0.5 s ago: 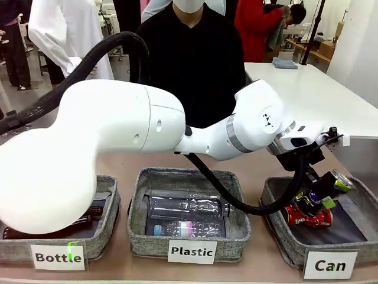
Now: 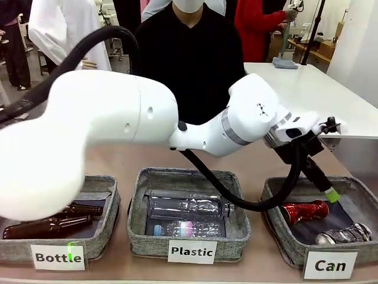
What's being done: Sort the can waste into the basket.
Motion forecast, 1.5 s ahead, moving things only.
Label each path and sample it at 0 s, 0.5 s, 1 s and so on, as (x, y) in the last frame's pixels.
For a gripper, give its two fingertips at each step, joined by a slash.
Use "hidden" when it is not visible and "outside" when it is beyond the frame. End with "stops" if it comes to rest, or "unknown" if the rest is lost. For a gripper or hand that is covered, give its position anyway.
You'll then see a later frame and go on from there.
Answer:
robot's left gripper: (339, 205)/(328, 190) (311, 174)/(303, 169) (215, 109)/(205, 122) (83, 122)/(82, 142)
robot's right gripper: outside outside (328, 128)/(323, 105) (281, 126)/(293, 93)

